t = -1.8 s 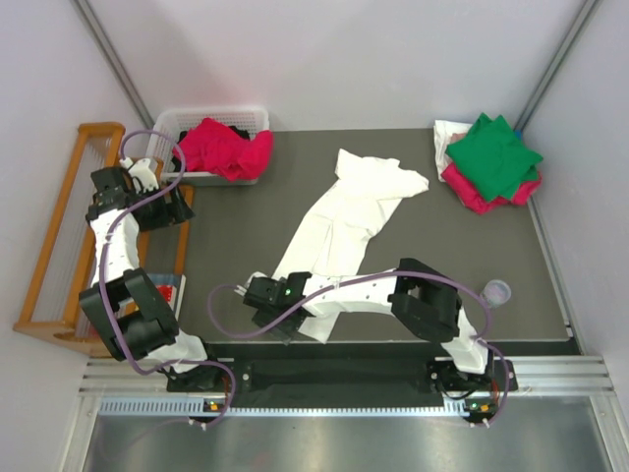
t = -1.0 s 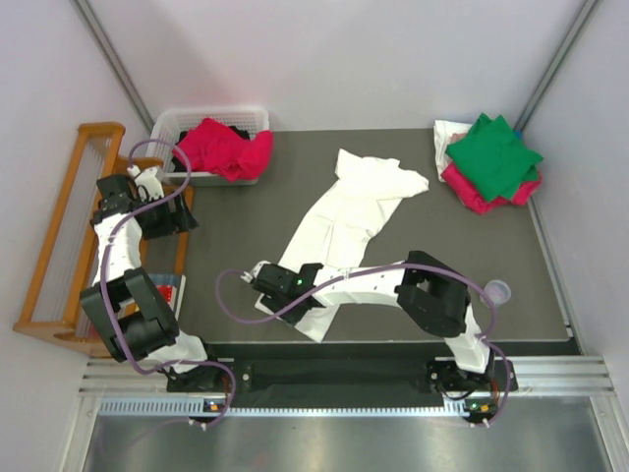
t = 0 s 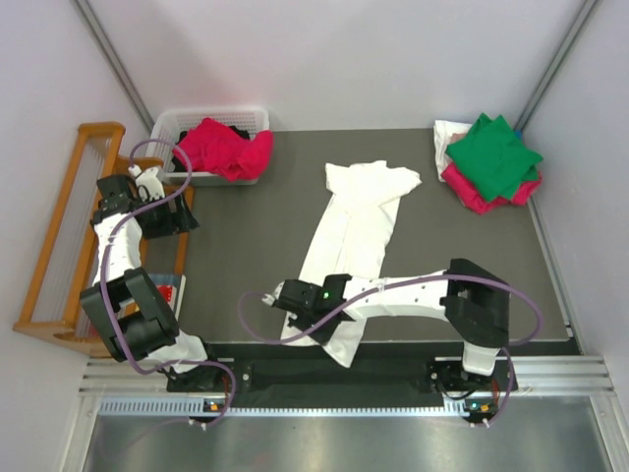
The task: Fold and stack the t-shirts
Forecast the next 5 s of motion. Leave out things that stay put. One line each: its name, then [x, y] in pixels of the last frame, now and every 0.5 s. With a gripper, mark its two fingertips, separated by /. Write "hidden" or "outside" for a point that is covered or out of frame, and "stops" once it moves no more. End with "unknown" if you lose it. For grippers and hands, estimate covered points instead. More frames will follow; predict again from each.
white t-shirt: [351, 252] [350, 255] [351, 243] [353, 236] stops
robot's left gripper: [173, 230]/[198, 224] [176, 230]/[200, 225] [175, 228]/[200, 224] [175, 229]/[200, 225] [189, 229]/[213, 229] [196, 230]/[220, 231] [248, 239]/[269, 251] [279, 262]/[298, 271] [296, 265]/[314, 275] [297, 276]/[316, 286] [298, 277]/[310, 284]
robot's right gripper: [320, 338]/[320, 338] [319, 340]/[319, 340] [336, 266]/[336, 266] [351, 245]/[352, 244] [348, 252]/[363, 245] [363, 210]/[389, 201] [356, 258]/[384, 248] [362, 302]/[387, 295] [358, 304]/[377, 299] [364, 306]/[375, 303] [366, 305]/[373, 303]

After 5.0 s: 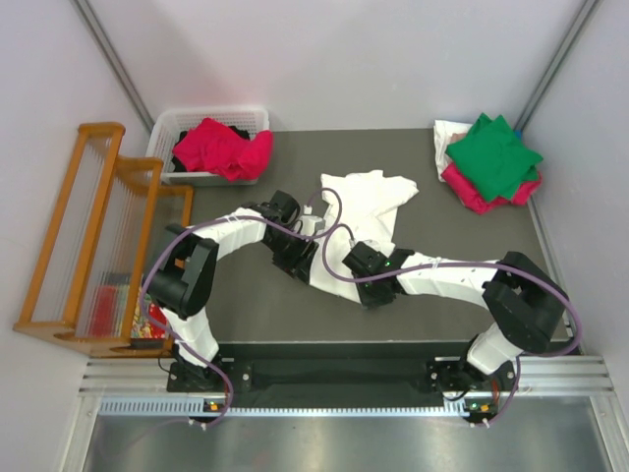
white t-shirt: [353, 236] [353, 236] [353, 236] [354, 235] [355, 235] [353, 244] [350, 249] [348, 246] [347, 239] [347, 236] [348, 232]
robot's left gripper: [298, 277]/[309, 284] [299, 269]/[312, 277] [298, 269]/[311, 276] [303, 279]/[309, 283] [304, 285]/[304, 285] [298, 283]/[298, 283] [291, 276]/[291, 276] [299, 260]/[299, 260] [311, 210]/[311, 210] [313, 208]/[313, 208] [316, 202]/[316, 202]
robot's right gripper: [366, 305]/[373, 303] [366, 304]/[373, 302] [370, 302]/[370, 302] [370, 302]/[370, 302] [370, 302]/[370, 302] [368, 309]/[368, 309] [368, 322]/[368, 322] [379, 271]/[379, 271] [383, 252]/[383, 252] [392, 236]/[392, 236] [391, 222]/[391, 222]

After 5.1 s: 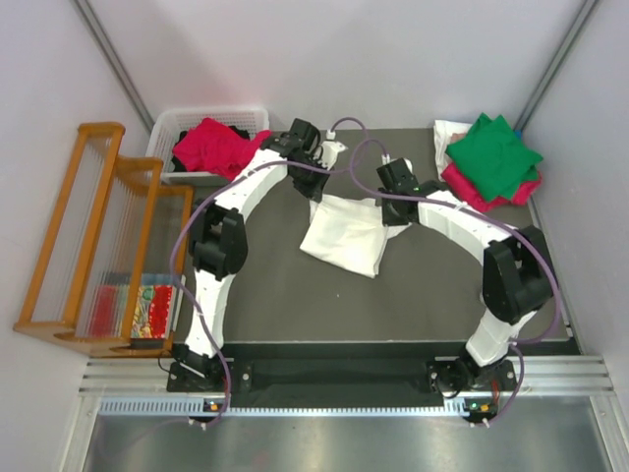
robot's left gripper: [319, 200]/[319, 200] [322, 196]/[322, 196] [314, 193]/[324, 201] [296, 164]/[318, 180] [278, 174]/[302, 188] [254, 191]/[278, 198] [258, 191]/[281, 197] [280, 194]/[303, 203] [316, 224]/[336, 232] [320, 244]/[339, 252] [311, 241]/[330, 249]
robot's right gripper: [392, 221]/[392, 221] [395, 216]/[395, 216] [394, 217]/[395, 217] [391, 202]/[419, 203] [339, 210]/[365, 205] [320, 237]/[343, 231] [323, 248]/[345, 241] [333, 223]/[359, 218] [363, 221]/[386, 223] [363, 221]/[386, 223] [369, 220]/[395, 221]

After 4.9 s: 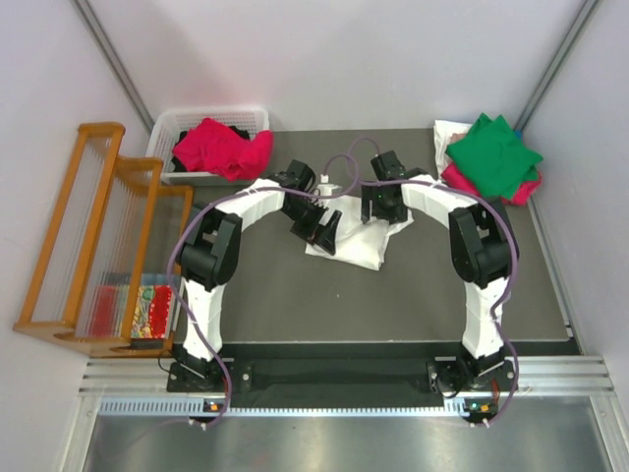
white t-shirt: [353, 228] [352, 228] [351, 228] [350, 228] [348, 228] [348, 228] [348, 228] [347, 226] [341, 229] [345, 226] [428, 165]
robot's left gripper: [314, 244]/[333, 253] [286, 204]/[307, 211] [271, 206]/[294, 213] [273, 207]/[295, 213] [274, 210]/[295, 216] [275, 213]/[297, 219] [278, 215]/[298, 223] [278, 216]/[299, 223] [278, 210]/[299, 218] [278, 211]/[299, 219] [273, 212]/[294, 219]
robot's right gripper: [367, 221]/[390, 222] [387, 199]/[419, 203] [383, 214]/[411, 220] [371, 211]/[398, 218] [371, 210]/[397, 220] [379, 212]/[402, 226] [374, 209]/[393, 226] [364, 202]/[385, 215] [359, 218]/[365, 220] [362, 216]/[363, 216] [410, 111]/[411, 111]

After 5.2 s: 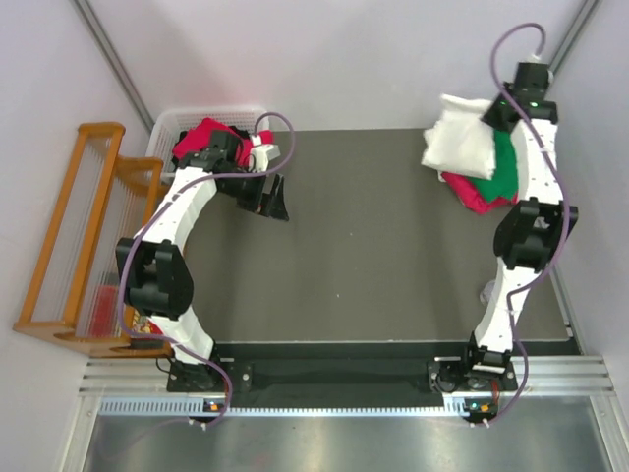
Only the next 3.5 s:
white t-shirt: [463, 140] [474, 149] [474, 152] [476, 152] [474, 154] stops
robot's left gripper: [267, 212]/[289, 219] [268, 217]/[289, 223] [268, 217]/[288, 223] [268, 218]/[288, 224] [266, 218]/[287, 224] [261, 218]/[281, 223] [247, 204]/[270, 211] [227, 208]/[256, 216]
robot's right gripper: [483, 120]/[484, 120] [513, 147]/[514, 148] [498, 156]/[523, 176] [524, 118]/[552, 142] [464, 118]/[489, 137] [456, 133]/[480, 149] [446, 97]/[473, 112] [427, 161]/[458, 165]

